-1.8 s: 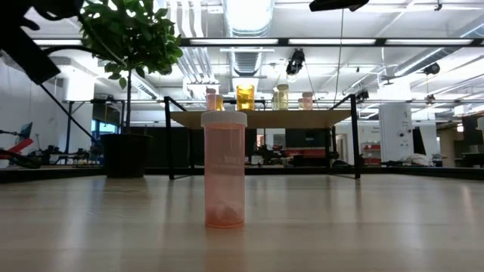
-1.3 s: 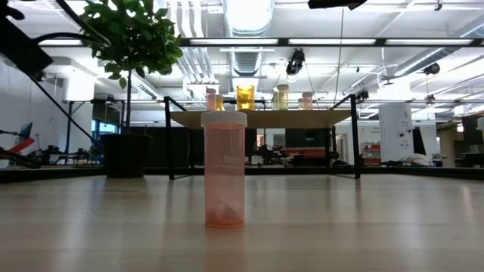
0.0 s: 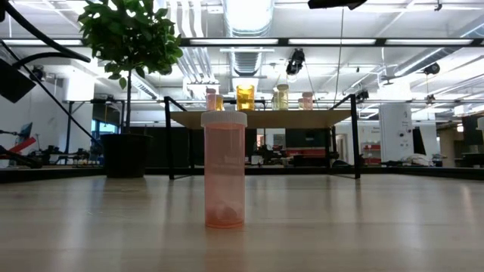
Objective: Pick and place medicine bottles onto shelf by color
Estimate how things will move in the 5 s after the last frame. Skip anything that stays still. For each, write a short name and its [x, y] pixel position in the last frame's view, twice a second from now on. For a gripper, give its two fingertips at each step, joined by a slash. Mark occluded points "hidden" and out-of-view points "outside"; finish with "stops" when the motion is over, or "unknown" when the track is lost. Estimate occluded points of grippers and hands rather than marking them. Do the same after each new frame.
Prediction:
blue medicine bottle: hidden hidden [98, 47] [164, 51] [189, 47] [195, 45] [197, 44] [237, 65] [284, 67] [316, 78] [318, 88]
robot's left gripper: outside outside [89, 48]/[88, 36] [172, 53]/[173, 47] [181, 48]/[182, 41] [188, 44]/[189, 36] [192, 42]/[191, 30] [189, 4]/outside [200, 1]/outside [202, 6]/outside [201, 11]/[197, 1]
robot's right gripper: [312, 7]/[308, 14] [312, 6]/[308, 14] [285, 7]/[284, 17] [223, 31]/[228, 42] [193, 54]/[202, 61] [193, 58]/[200, 62] [196, 60]/[199, 63] [234, 79]/[237, 81] [296, 76]/[301, 78] [314, 86]/[321, 88] [314, 98]/[321, 98]

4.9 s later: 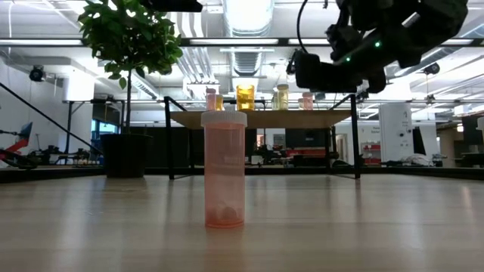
blue medicine bottle: [318, 87] [320, 94] stops
robot's left gripper: [202, 9]/outside [201, 10]/[197, 1] [201, 11]/[197, 2] [201, 14]/[197, 6] [200, 15]/[197, 7] [201, 14]/[197, 6] [200, 17]/[197, 10] [201, 8]/outside [197, 18]/outside [231, 16]/outside [258, 101]/[214, 67]
robot's right gripper: [312, 96]/[319, 97] [314, 105]/[322, 106] [313, 107]/[322, 107] [311, 107]/[325, 107] [311, 94]/[326, 95] [310, 55]/[325, 57] [325, 48]/[325, 48] [347, 66]/[347, 66] [335, 66]/[335, 66] [330, 53]/[330, 53] [327, 46]/[327, 46]

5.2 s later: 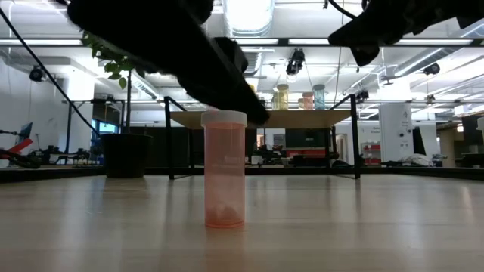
pink medicine bottle: [225, 169] [225, 169] [227, 168] [232, 140] [251, 24] [250, 23] [248, 78] [244, 92] [242, 77] [242, 92] [243, 100]
robot's left gripper: [260, 118]/[226, 90] [249, 137]/[231, 118] [237, 136]/[224, 126] [242, 109]/[233, 96] [253, 11]/outside [250, 18]/[252, 14] [247, 75]/[250, 74] [244, 89]/[248, 88] [241, 65]/[245, 63] [245, 86]/[248, 84] [247, 98]/[251, 97]

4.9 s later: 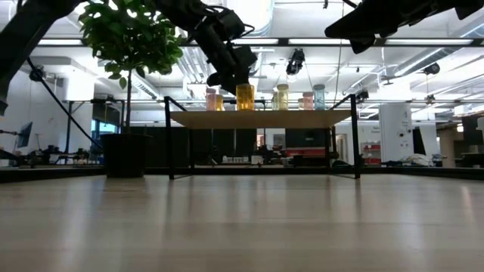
robot's left gripper: [247, 98]/[251, 97] [247, 99]/[251, 97] [246, 100]/[251, 98] [247, 100]/[252, 98] [246, 100]/[253, 98] [246, 94]/[253, 92] [240, 77]/[237, 80] [244, 89]/[241, 92] [244, 93]/[240, 96] [248, 97]/[243, 101] [245, 86]/[242, 90]
robot's right gripper: [324, 41]/[324, 41] [324, 41]/[324, 41] [324, 41]/[324, 41] [324, 40]/[324, 40] [324, 40]/[324, 40] [324, 41]/[324, 41] [327, 47]/[327, 47] [328, 49]/[328, 49] stops

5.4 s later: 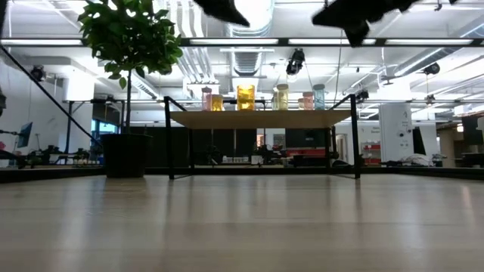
robot's left gripper: [249, 25]/[247, 24] outside outside outside outside outside outside outside outside outside outside
robot's right gripper: [310, 29]/[310, 29] [280, 12]/[280, 12] [268, 38]/[268, 38] [280, 74]/[280, 74] [257, 88]/[257, 88] [247, 98]/[244, 96] [243, 65]/[243, 62] [241, 69]/[247, 70] [237, 82]/[247, 85] [238, 91]/[248, 94] [238, 106]/[247, 109]

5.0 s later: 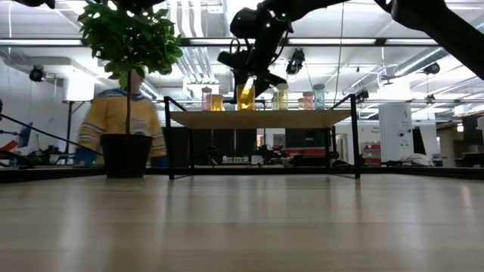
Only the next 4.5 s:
pink medicine bottle: [244, 107] hidden hidden hidden hidden hidden hidden hidden hidden [255, 110]
large amber medicine bottle: [246, 97] [247, 97] [248, 97] [248, 97] [248, 97] [249, 97] [249, 97] [249, 97] [249, 96] [265, 95]
robot's right gripper: [238, 106]/[247, 109] [239, 114]/[248, 117] [240, 115]/[248, 117] [239, 115]/[246, 117] [239, 115]/[246, 117] [241, 113]/[247, 115] [242, 102]/[250, 104] [242, 109]/[253, 112] [240, 116]/[251, 119] [243, 123]/[251, 125]

